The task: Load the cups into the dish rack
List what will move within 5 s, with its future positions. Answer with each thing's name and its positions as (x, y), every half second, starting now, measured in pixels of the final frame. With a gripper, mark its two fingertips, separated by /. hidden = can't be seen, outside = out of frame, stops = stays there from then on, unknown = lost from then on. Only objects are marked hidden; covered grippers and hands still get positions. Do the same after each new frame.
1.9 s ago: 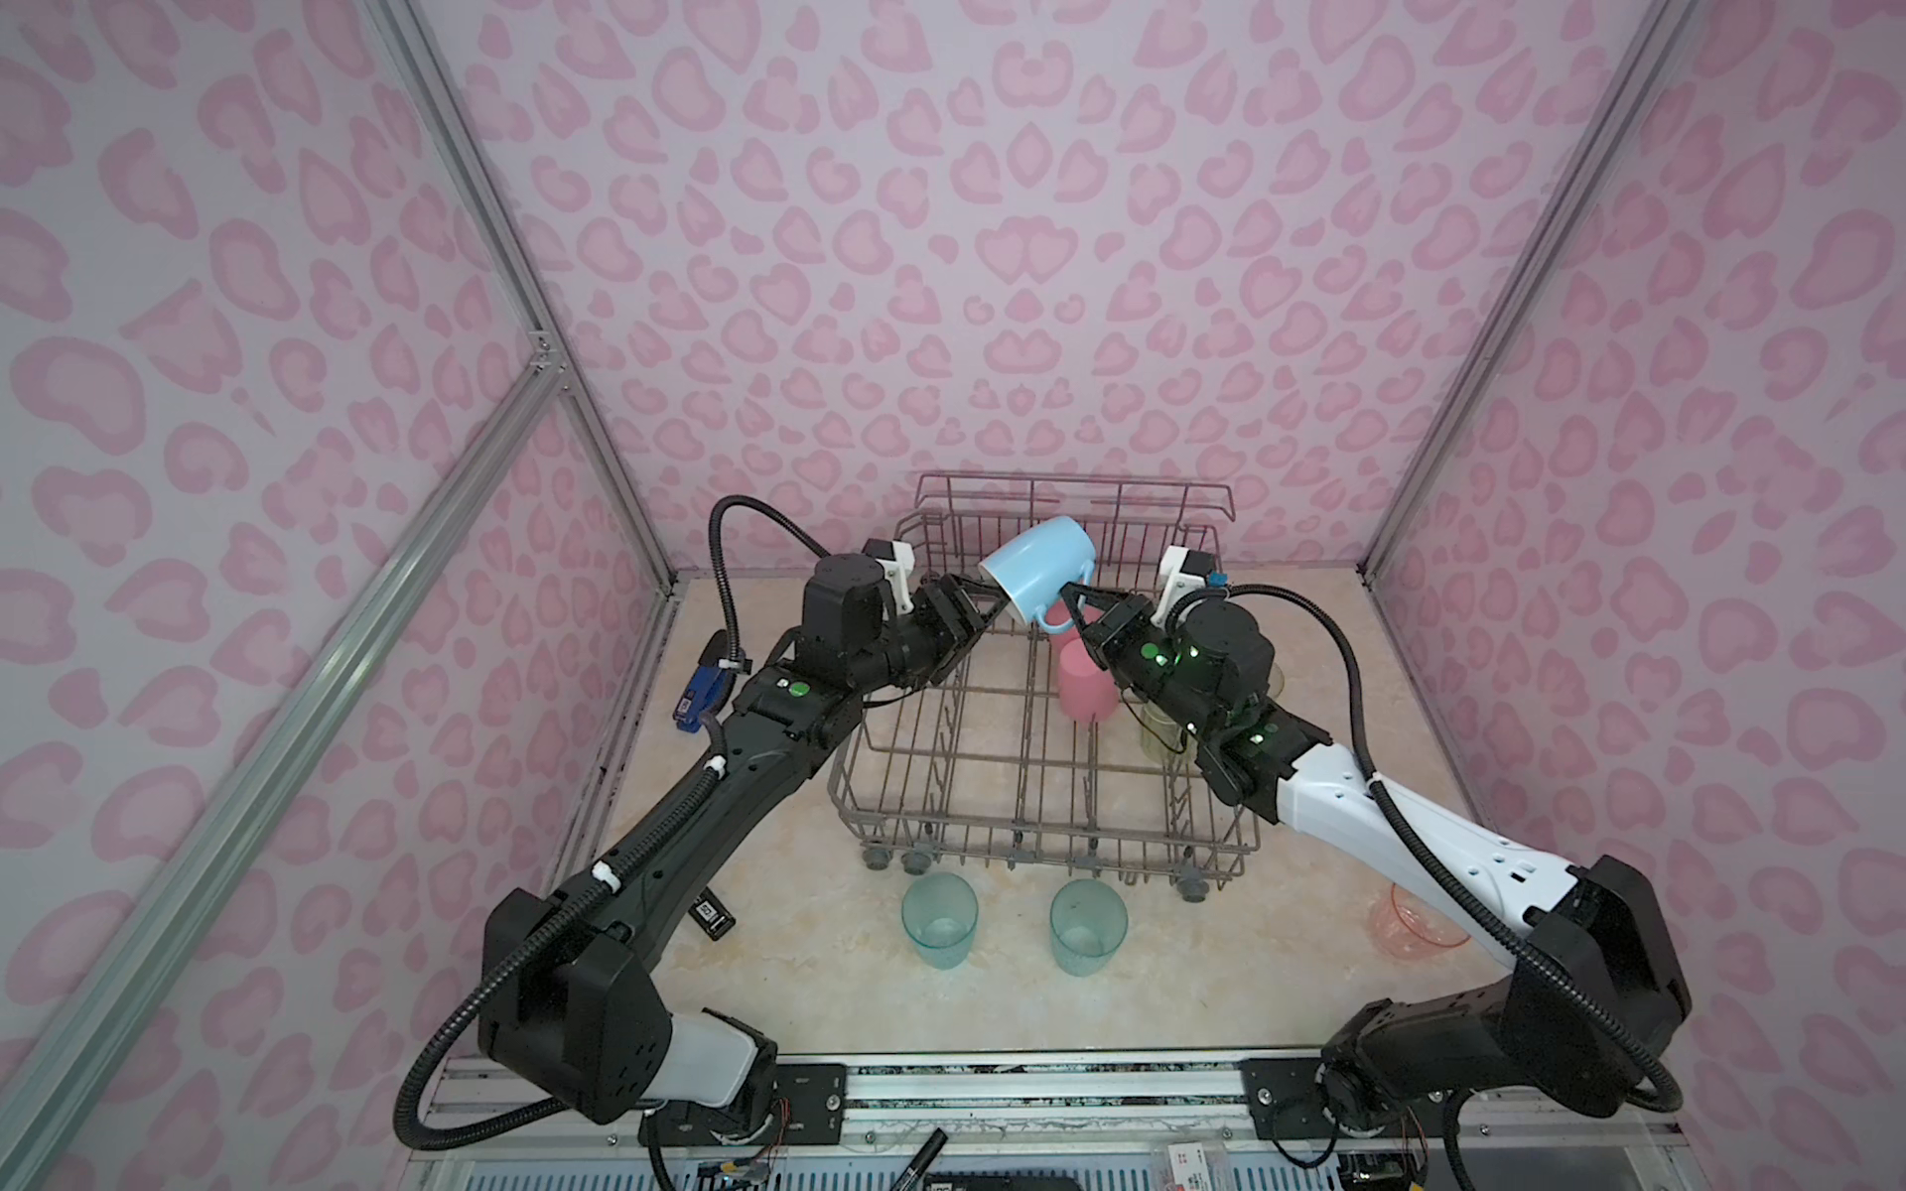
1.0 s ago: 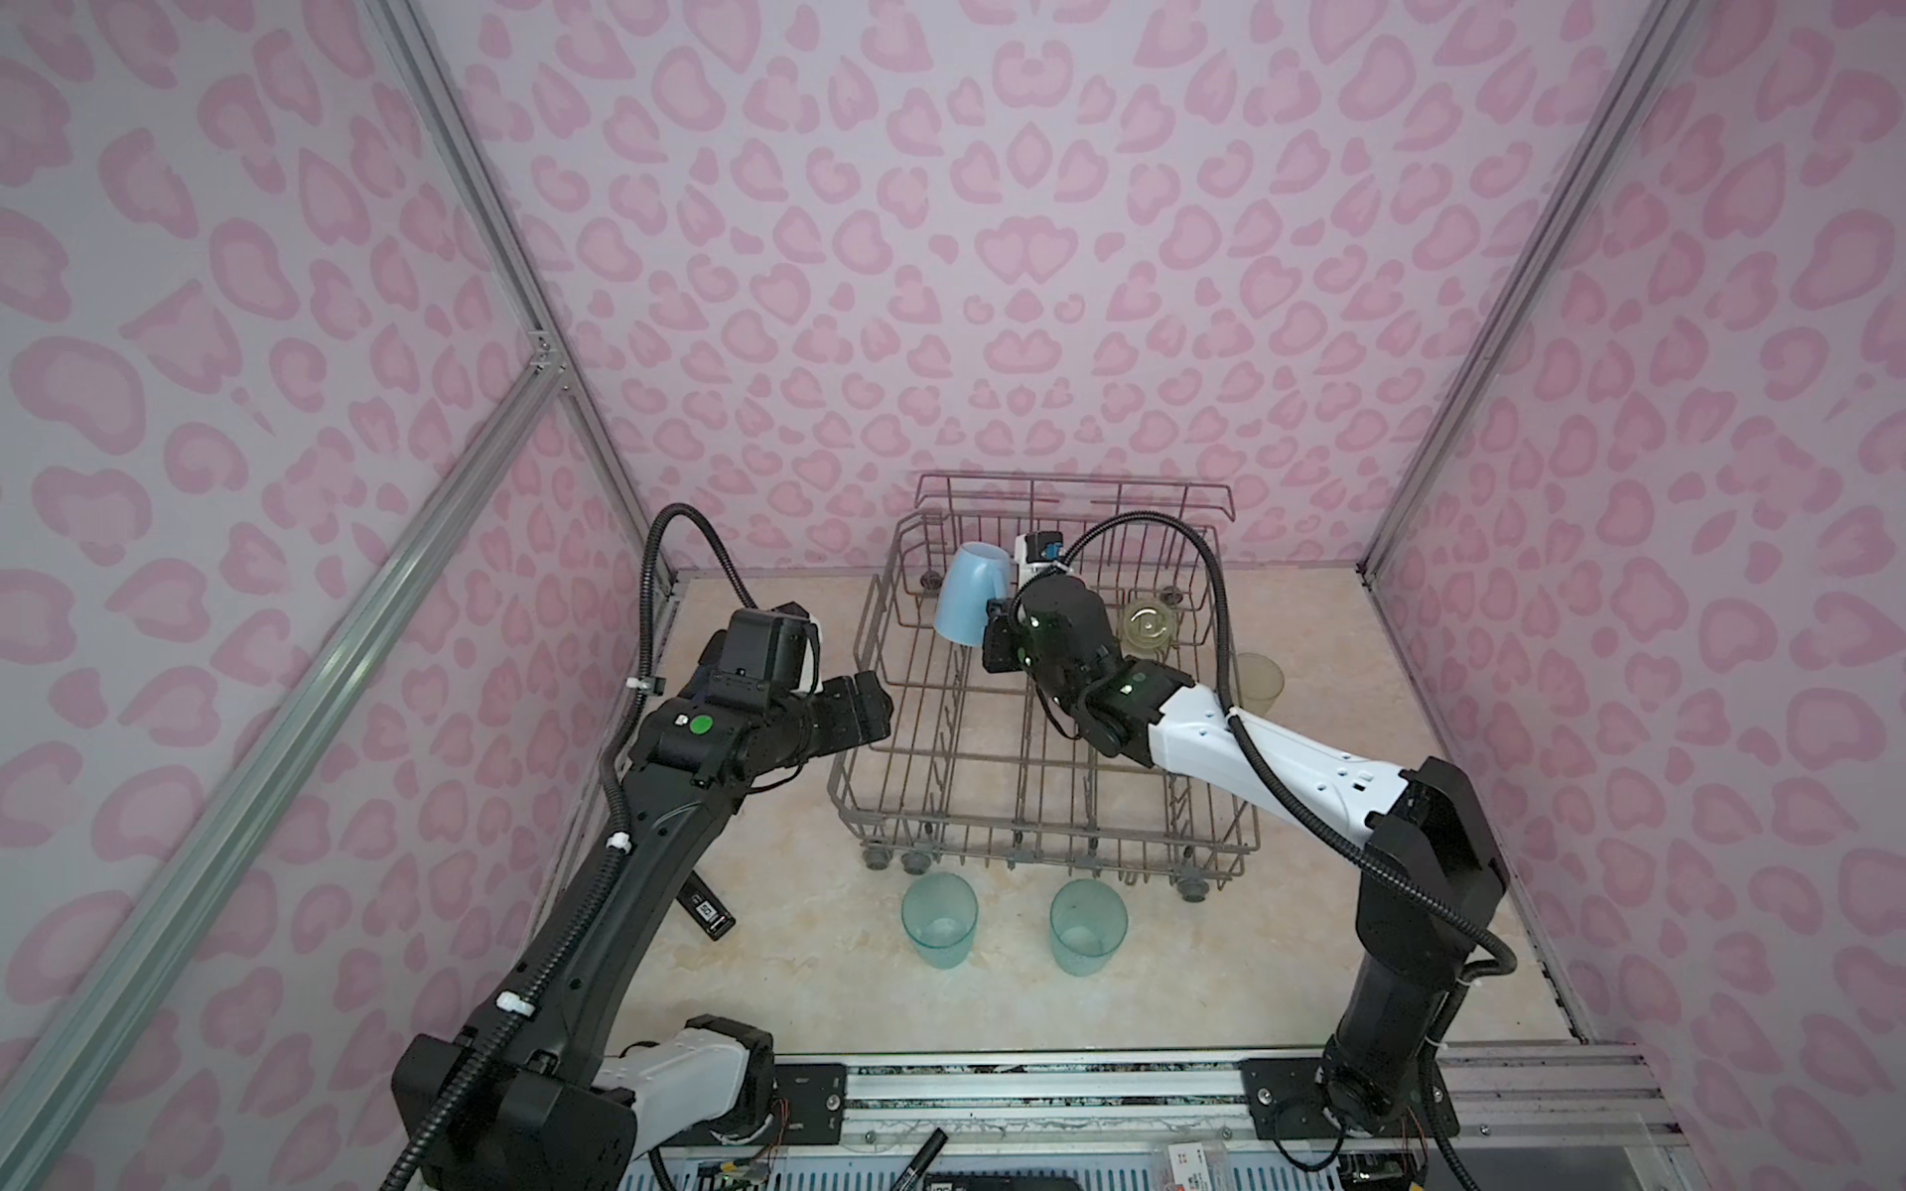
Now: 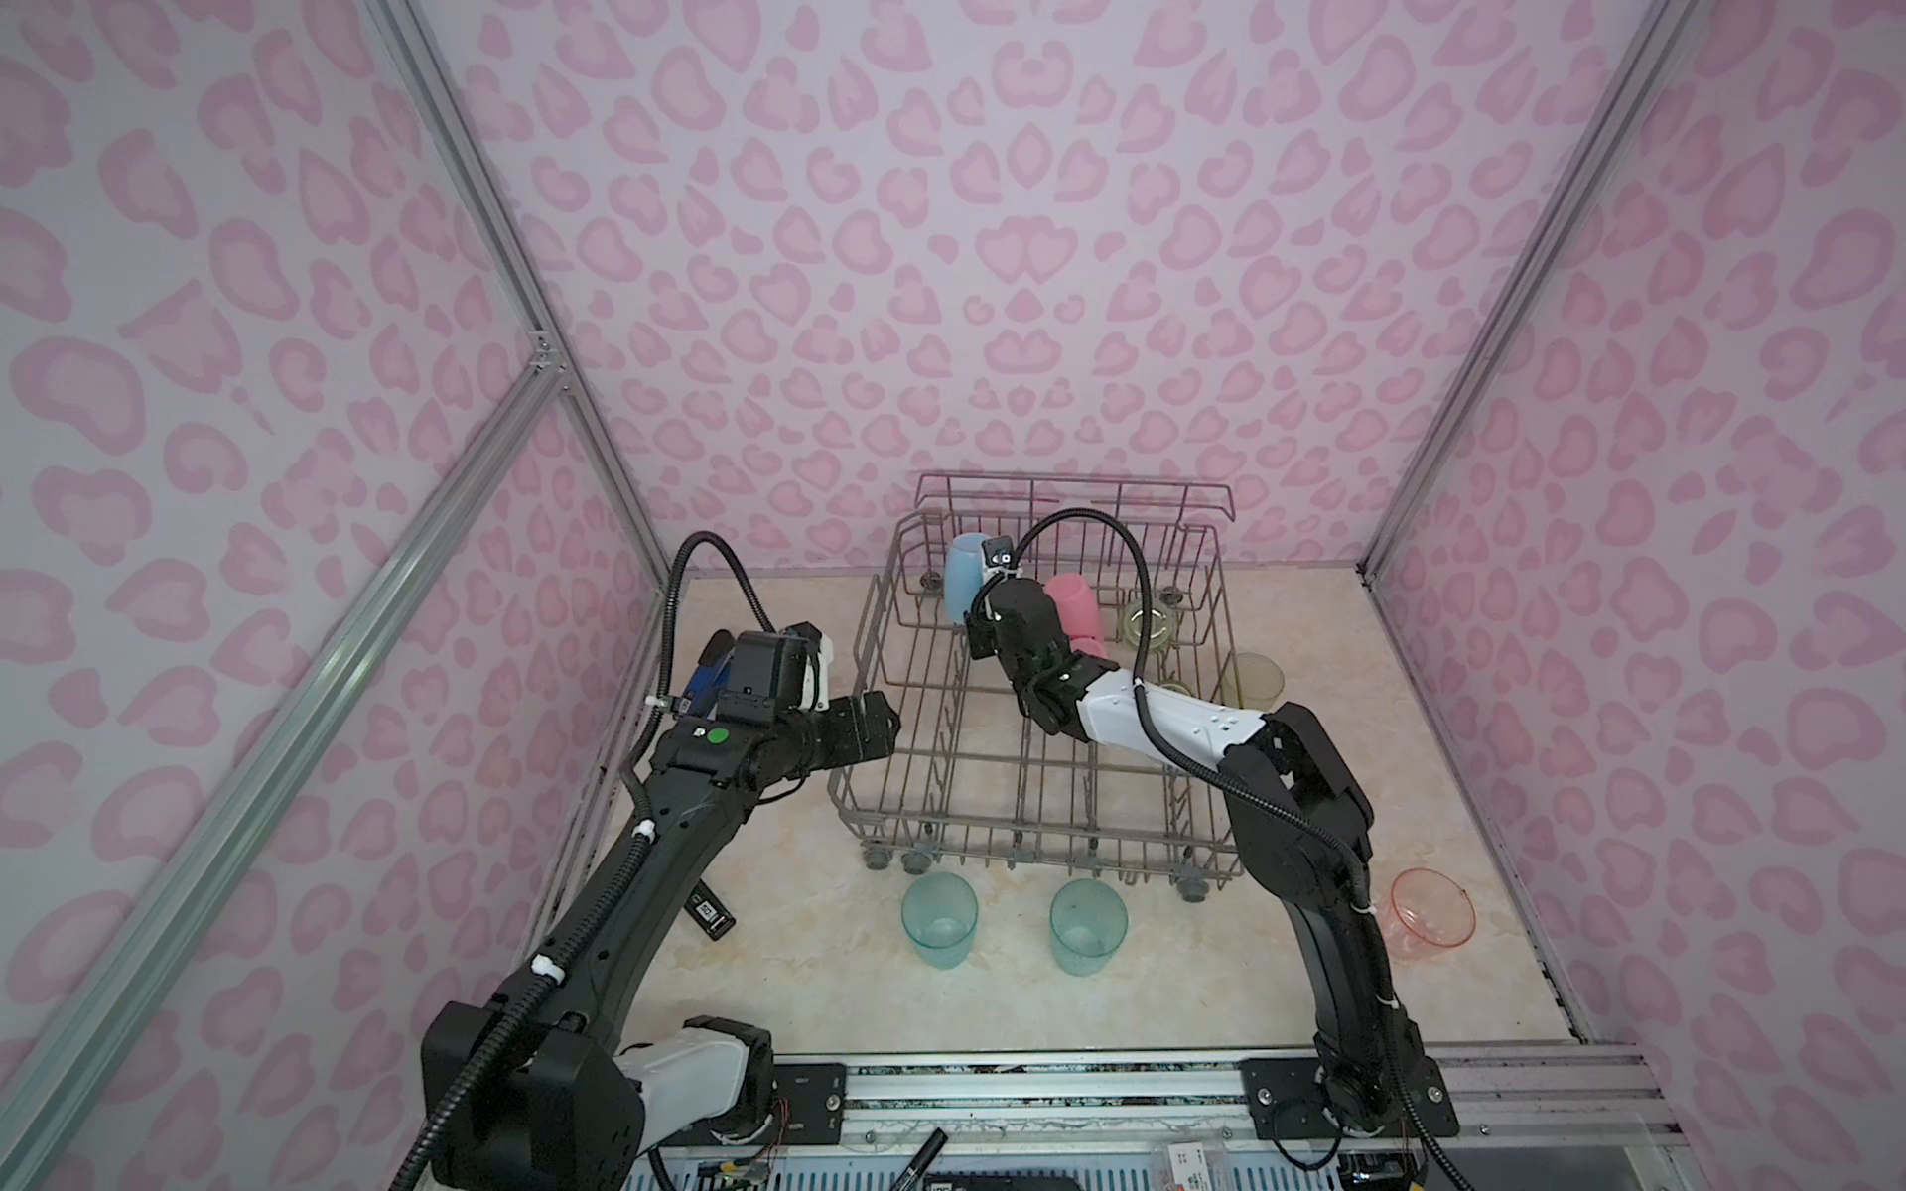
robot's left gripper: (827, 737)/(898, 722) (827, 735)/(897, 720) (830, 737)/(900, 722) (831, 737)/(900, 722) (831, 735)/(900, 720) (831, 737)/(900, 721) (819, 740)/(887, 723) (764, 779)/(830, 752) (803, 903)/(856, 868) (843, 934)/(895, 904) (877, 931)/(924, 907)
robot's right gripper: (982, 589)/(989, 588) (973, 597)/(979, 596) (972, 609)/(978, 608) (975, 620)/(983, 618) (951, 605)/(990, 596) (965, 564)/(1027, 554) (1103, 583)/(1167, 581) (1180, 636)/(1243, 640) (1202, 659)/(1265, 668) (1197, 670)/(1258, 678) (1190, 676)/(1248, 684)

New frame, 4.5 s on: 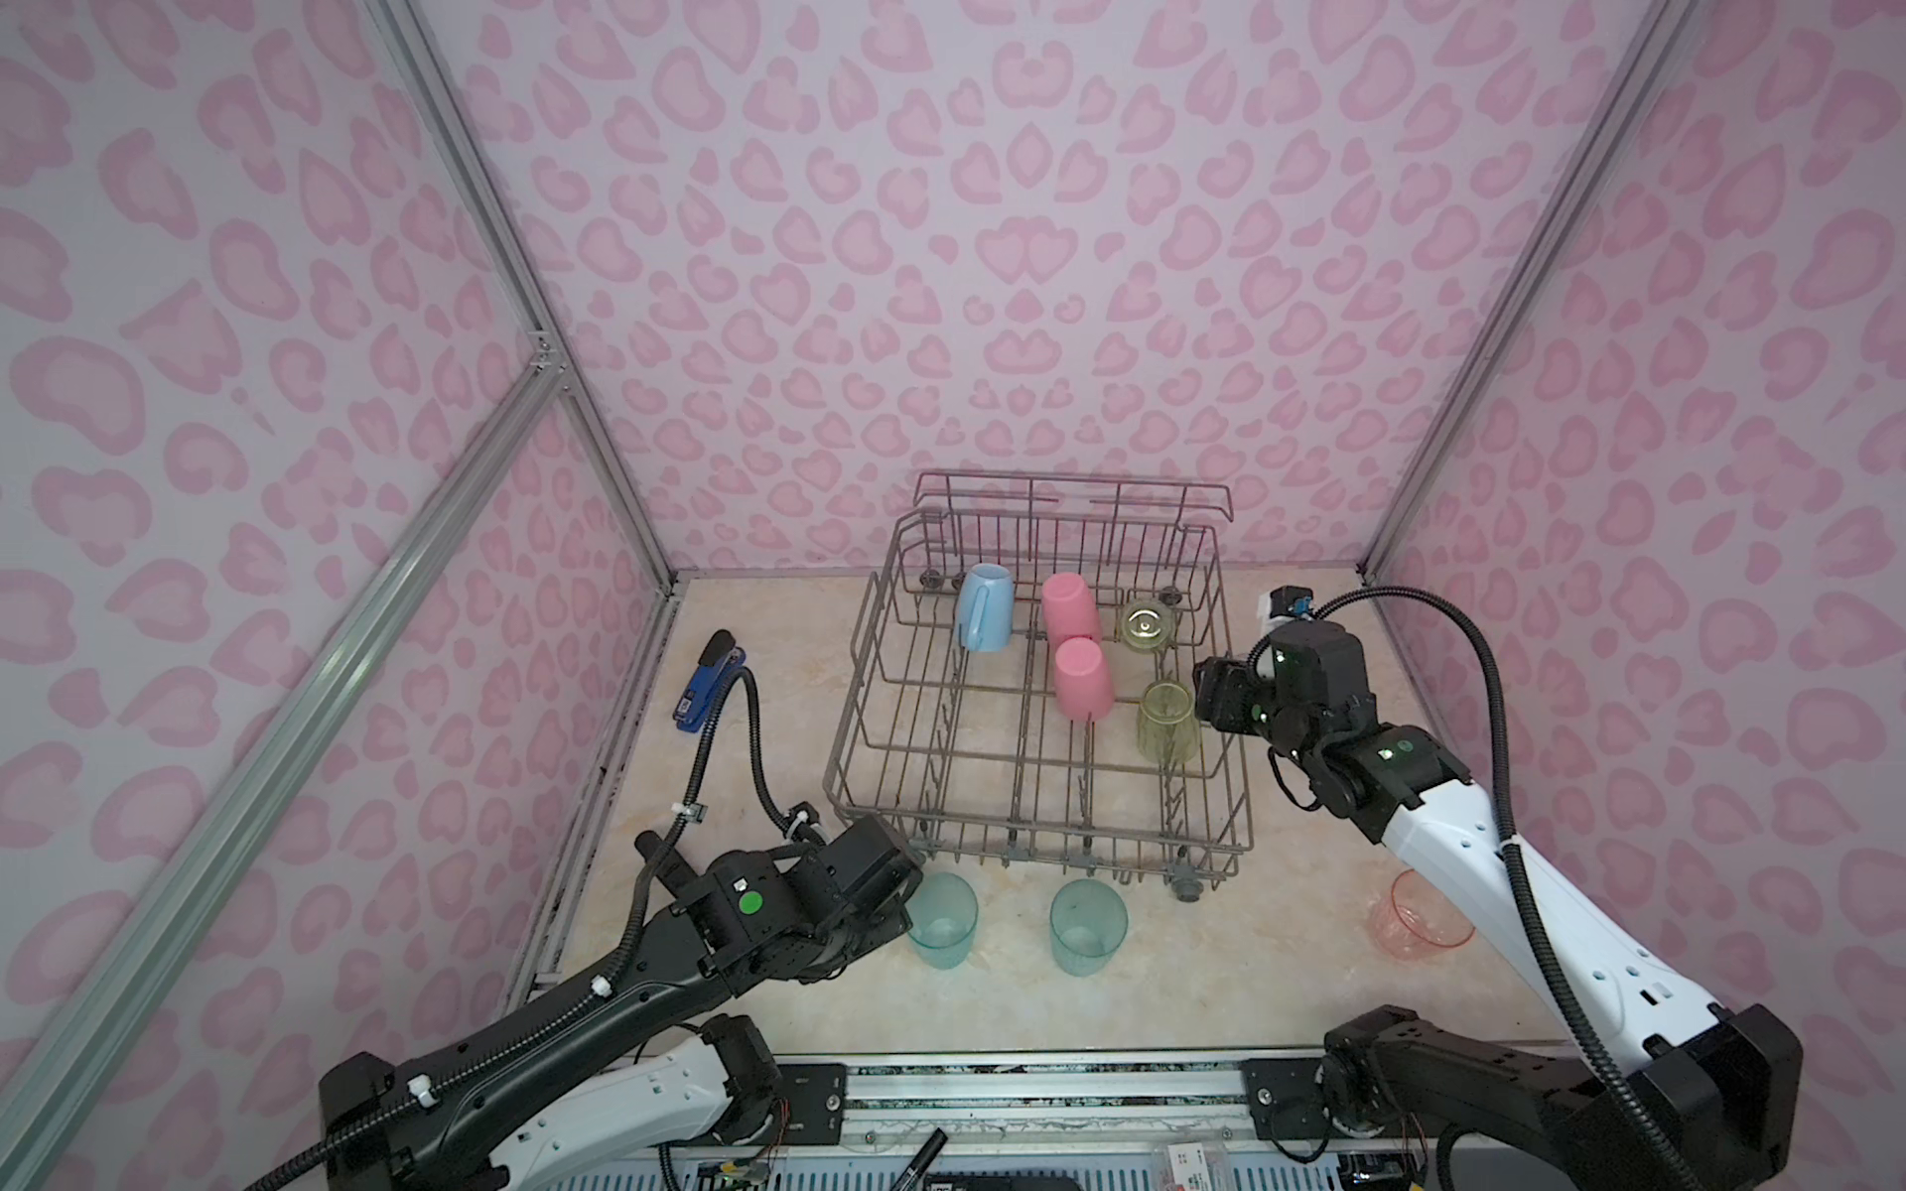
translucent teal cup: (938, 917) (938, 917) (938, 920) (938, 923) (941, 917) (943, 910) (950, 899) (972, 880) (993, 831) (997, 750) (1000, 668)
robot's left gripper: (843, 934)/(895, 904) (877, 931)/(924, 907) (884, 934)/(913, 919) (890, 925)/(906, 916) (899, 921)/(910, 916) (902, 917)/(907, 915) (905, 903)/(911, 901) (927, 875)/(934, 875) (952, 834)/(958, 834) (971, 763)/(977, 763) (956, 672)/(961, 671)
robot's right gripper: (1197, 670)/(1258, 678) (1190, 676)/(1248, 684) (1190, 676)/(1247, 684) (1188, 678)/(1246, 686) (1186, 679)/(1244, 687) (1188, 677)/(1246, 686) (1188, 677)/(1246, 686) (1185, 678)/(1243, 687) (1180, 679)/(1238, 687) (1161, 668)/(1221, 674) (1103, 613)/(1160, 634)

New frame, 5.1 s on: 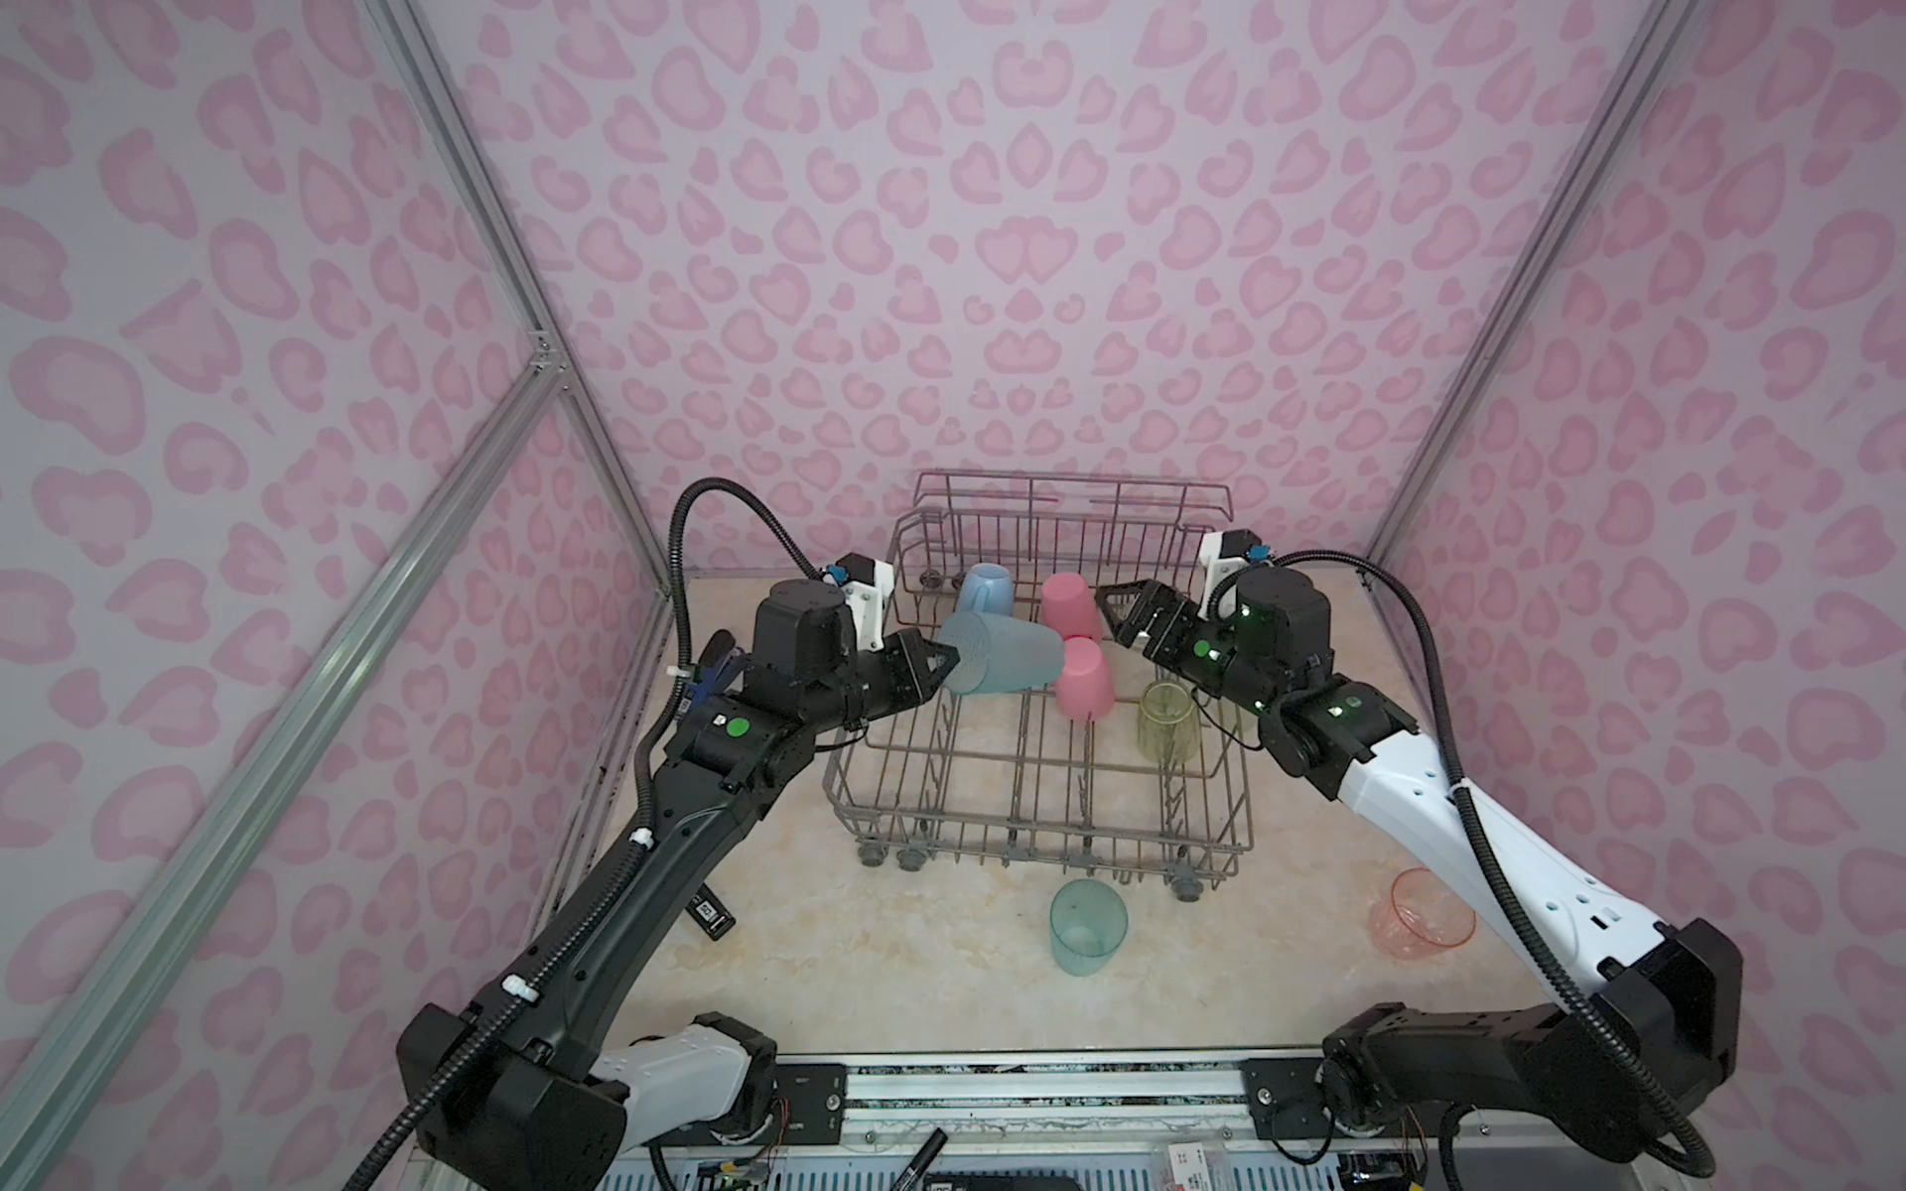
translucent teal cup: (1001, 652) (1009, 620) (1018, 588) (1024, 576) (1029, 577) (1033, 578) (1048, 587) (1033, 587) (1019, 587) (1000, 599) (981, 611)
robot's left gripper: (954, 657)/(959, 656) (959, 608)/(962, 607) (977, 576)/(980, 576) (989, 580)/(992, 580) (991, 577)/(1000, 577) (963, 589)/(1005, 584) (910, 582)/(974, 566) (848, 635)/(921, 615) (818, 660)/(892, 643) (779, 660)/(855, 640) (760, 662)/(836, 639)
robot's right gripper: (1099, 594)/(1150, 622) (1098, 533)/(1111, 597) (1050, 527)/(1054, 598) (1033, 527)/(1034, 590) (1043, 530)/(1043, 581) (1056, 526)/(1060, 574) (1059, 534)/(1079, 574) (1022, 563)/(1065, 583) (983, 569)/(1039, 573) (967, 580)/(1025, 573) (952, 589)/(1009, 579)

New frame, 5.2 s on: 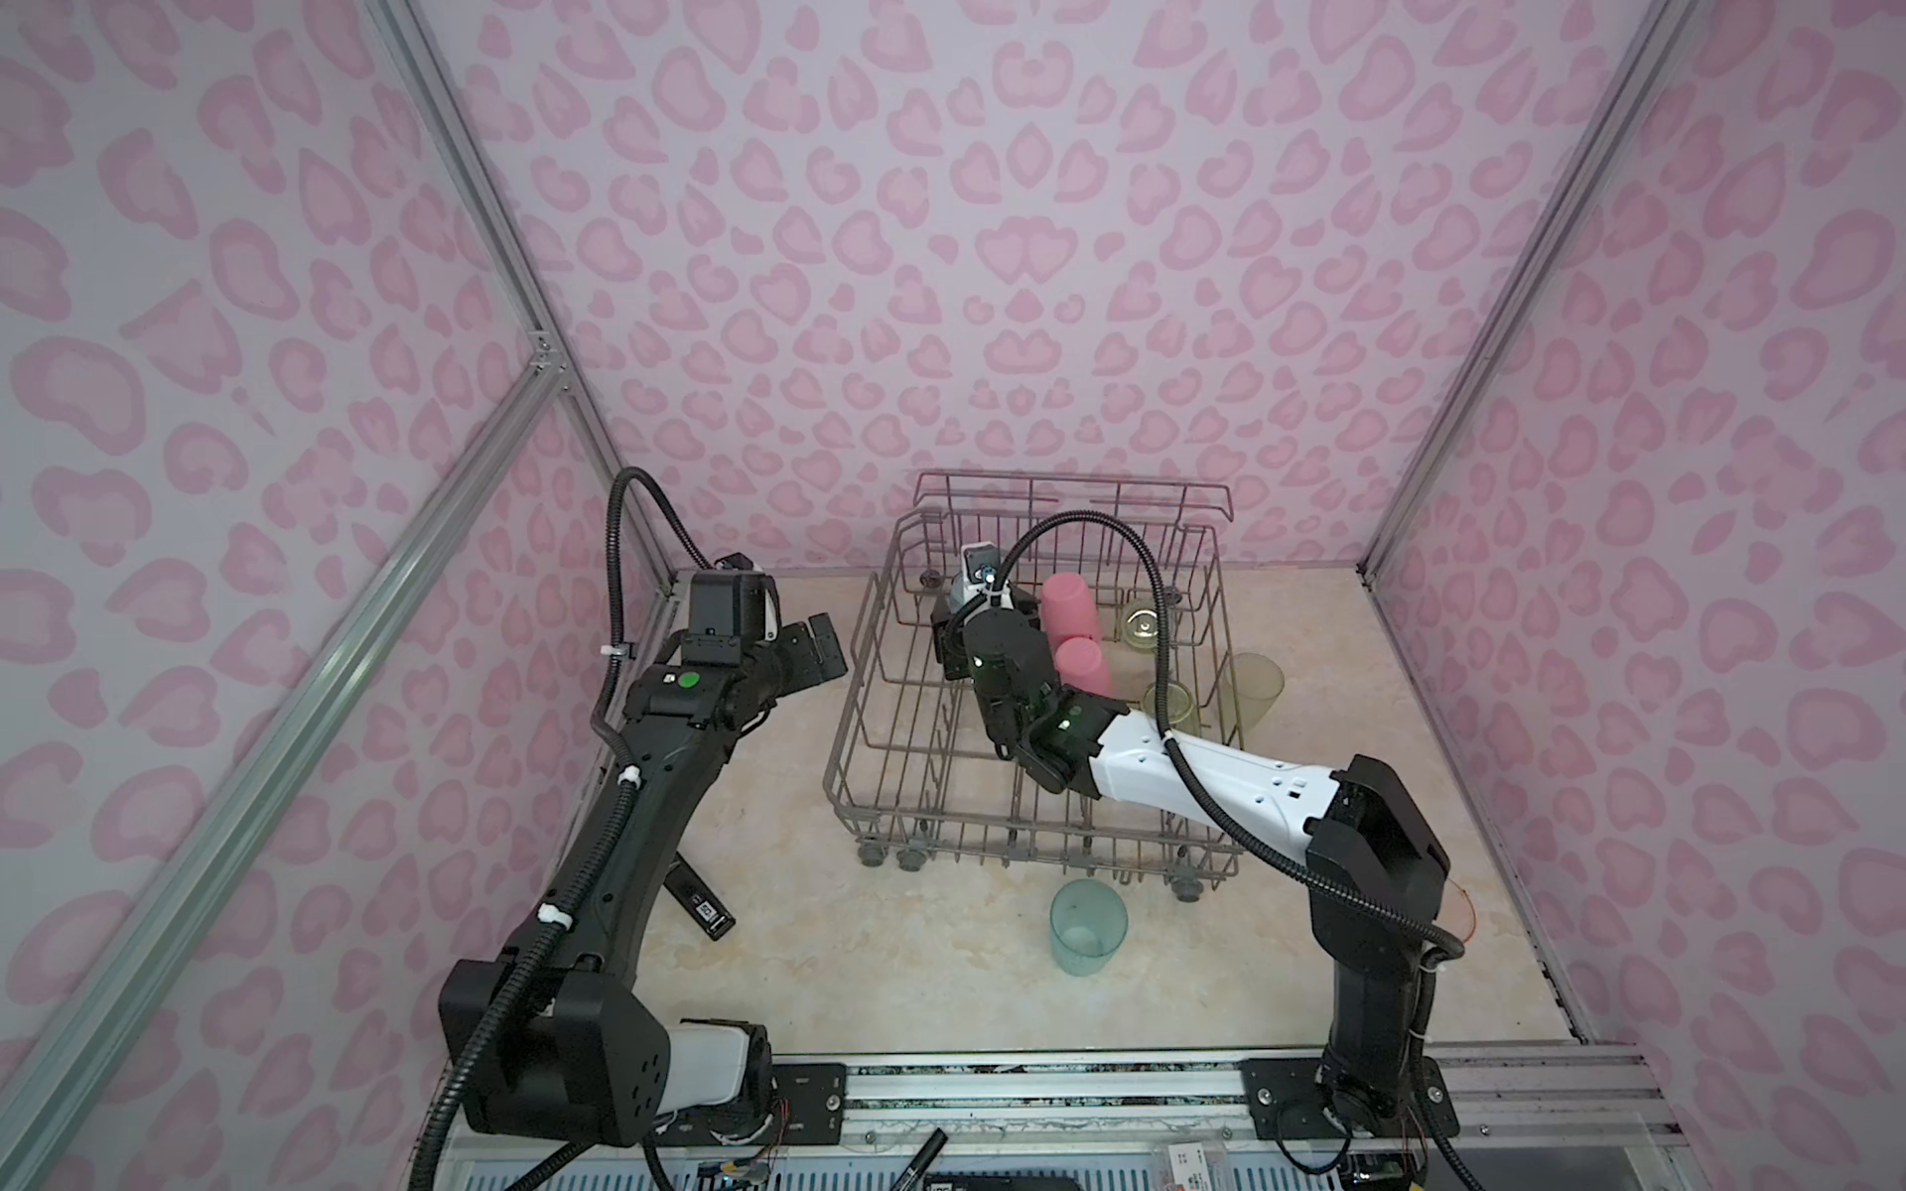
translucent teal cup: (974, 616) (959, 634) (950, 646) (950, 658) (950, 667) (962, 676) stops
robot's right gripper: (944, 596)/(999, 586) (933, 623)/(985, 613) (923, 627)/(973, 617) (918, 639)/(968, 629) (918, 649)/(965, 640) (901, 635)/(971, 623) (925, 587)/(997, 581) (941, 582)/(1006, 583) (971, 619)/(1032, 626) (961, 637)/(1020, 642) (942, 644)/(1000, 646)

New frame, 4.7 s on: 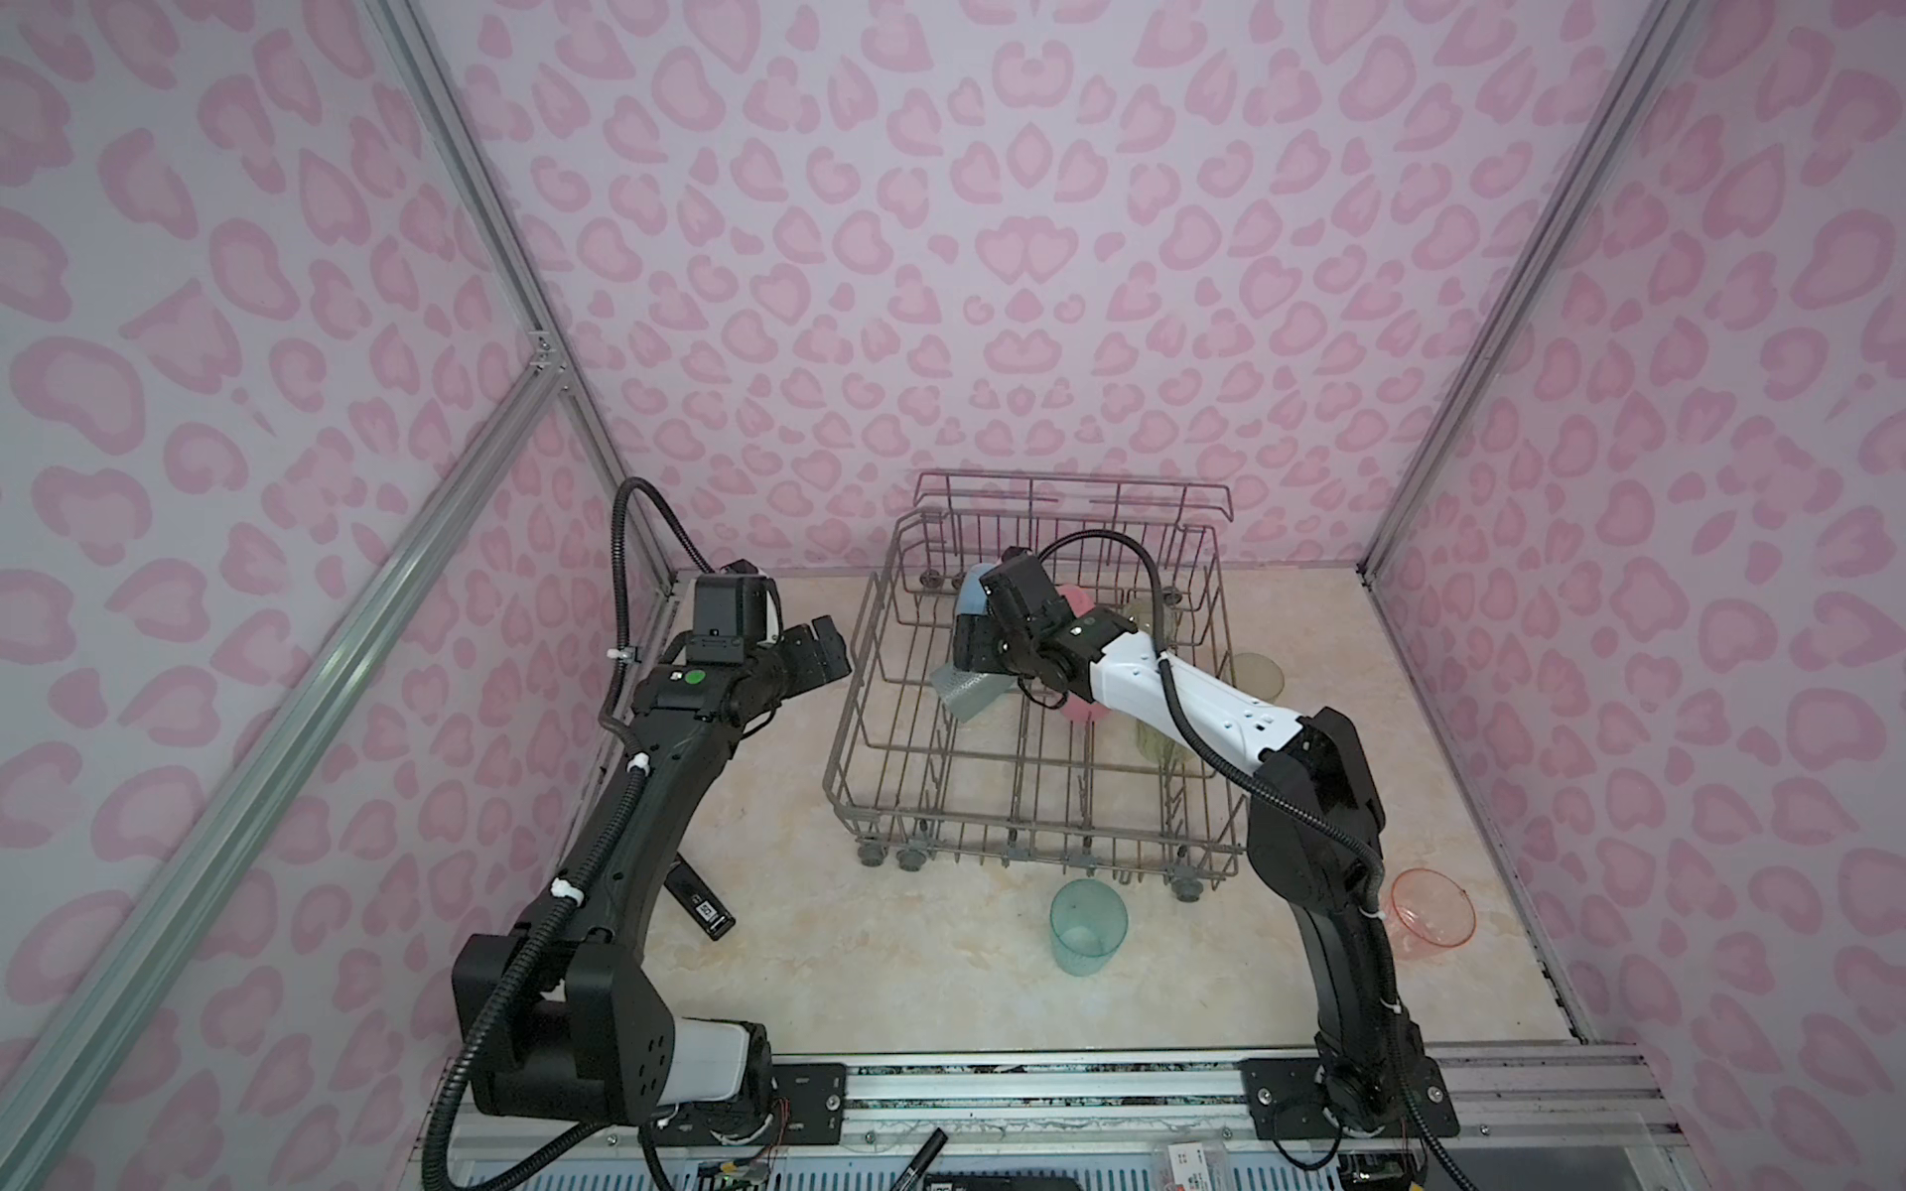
robot's left gripper: (773, 670)/(842, 643) (775, 671)/(843, 645) (776, 672)/(844, 645) (777, 672)/(844, 646) (778, 672)/(845, 646) (778, 673)/(846, 646) (778, 673)/(845, 646) (779, 674)/(846, 647) (781, 667)/(847, 640) (807, 642)/(878, 622) (911, 642)/(980, 668)
robot's right gripper: (954, 642)/(1013, 646) (932, 646)/(991, 648) (908, 658)/(965, 660) (939, 639)/(997, 645) (948, 644)/(1004, 651) (928, 644)/(985, 649) (898, 658)/(954, 660) (959, 591)/(1017, 596) (1224, 550)/(1287, 570) (1306, 676)/(1349, 701) (1266, 685)/(1300, 706)

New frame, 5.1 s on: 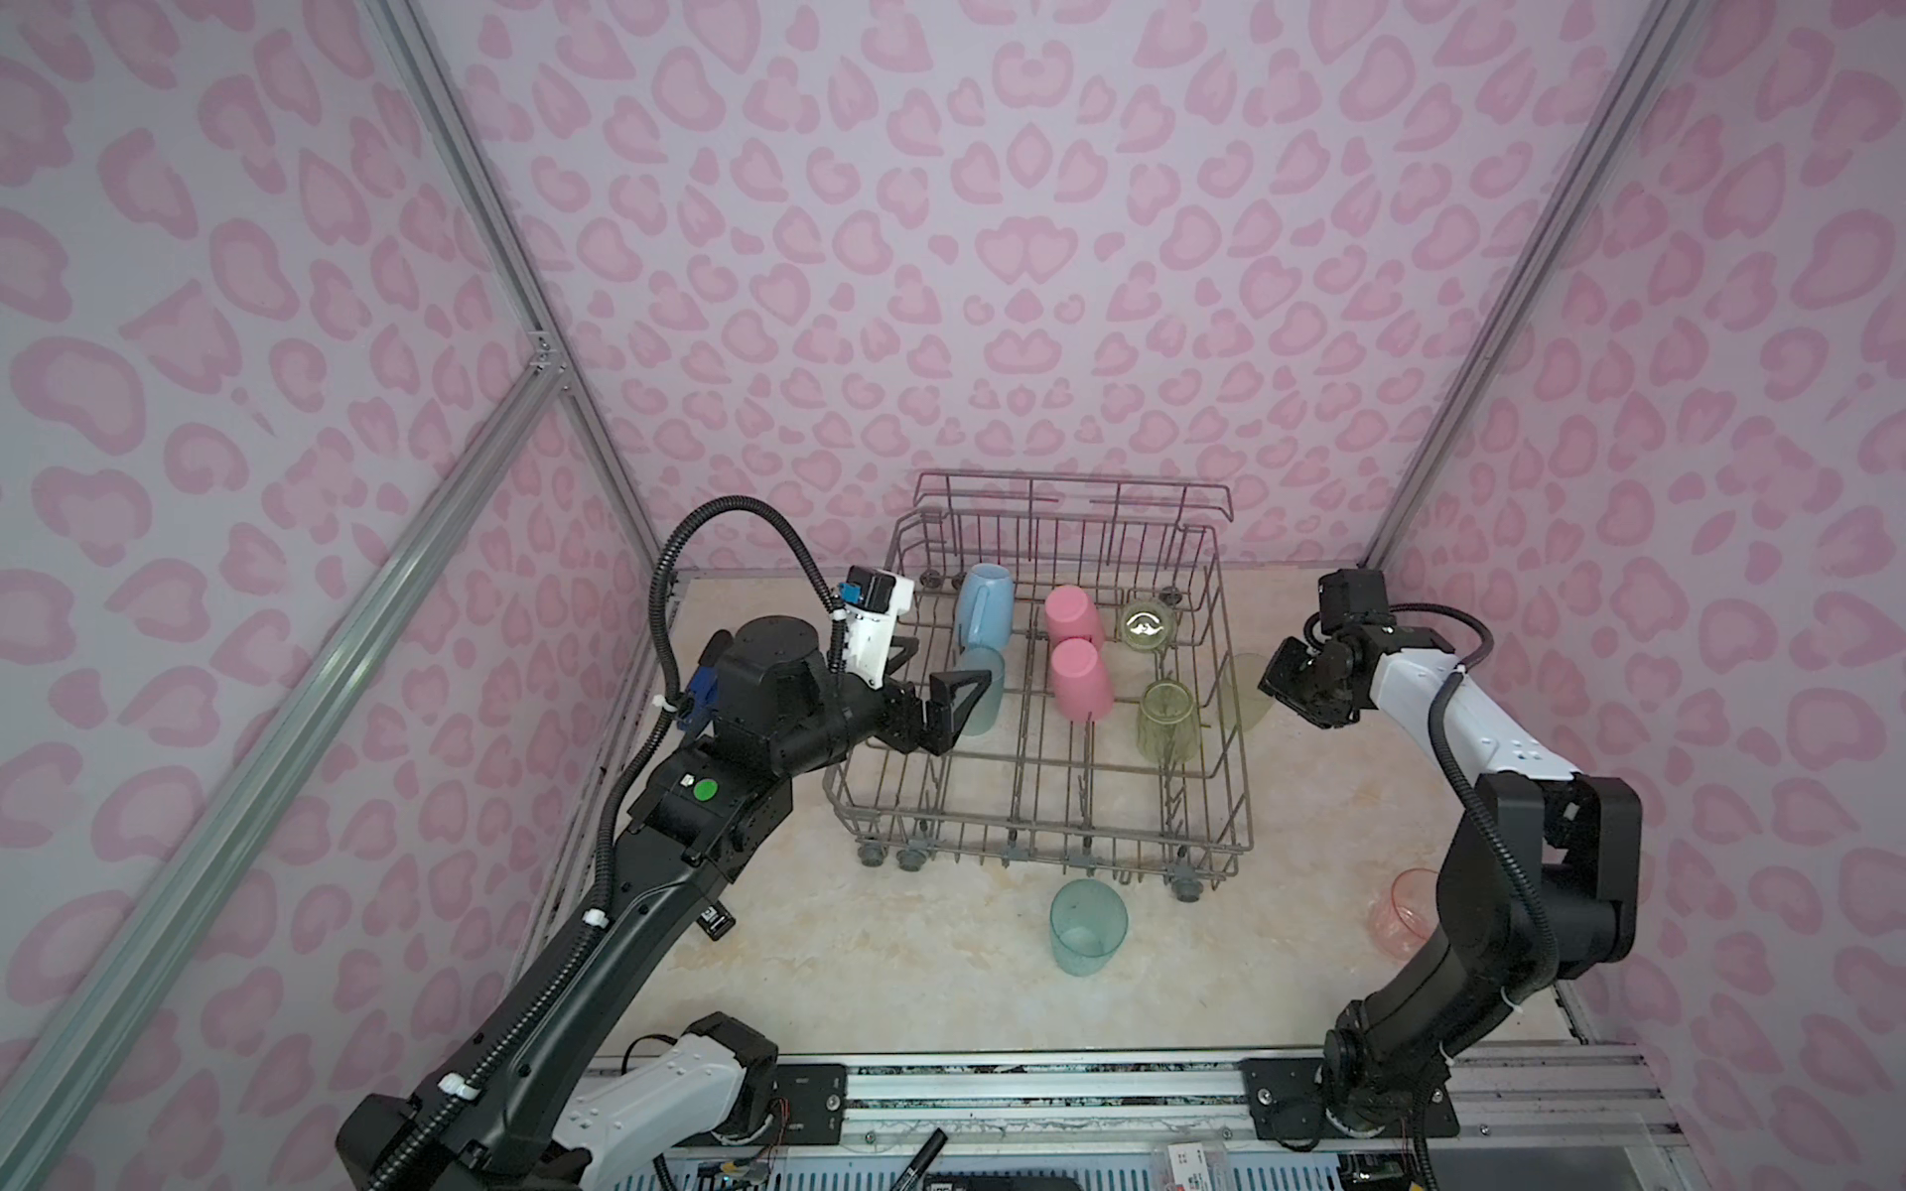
frosted pale yellow cup: (1248, 691) (1248, 691) (1248, 691) (1290, 658) (1278, 615) (1245, 580) (1130, 577) (1044, 576) (1017, 578) stops
robot's left gripper: (920, 644)/(988, 676) (930, 669)/(998, 707) (931, 697)/(999, 723) (936, 704)/(1005, 719) (947, 693)/(1014, 693) (965, 666)/(1023, 634) (998, 641)/(1031, 581) (1011, 603)/(1022, 536) (1012, 588)/(1014, 529) stops
robot's right gripper: (1262, 685)/(1293, 704) (1264, 697)/(1275, 704) (1276, 698)/(1278, 699) (1318, 675)/(1319, 676) (1361, 629)/(1363, 630) (1276, 592)/(1278, 593) (1140, 582)/(1141, 582) (1078, 578)/(1079, 578) (1056, 581)/(1057, 581) stops

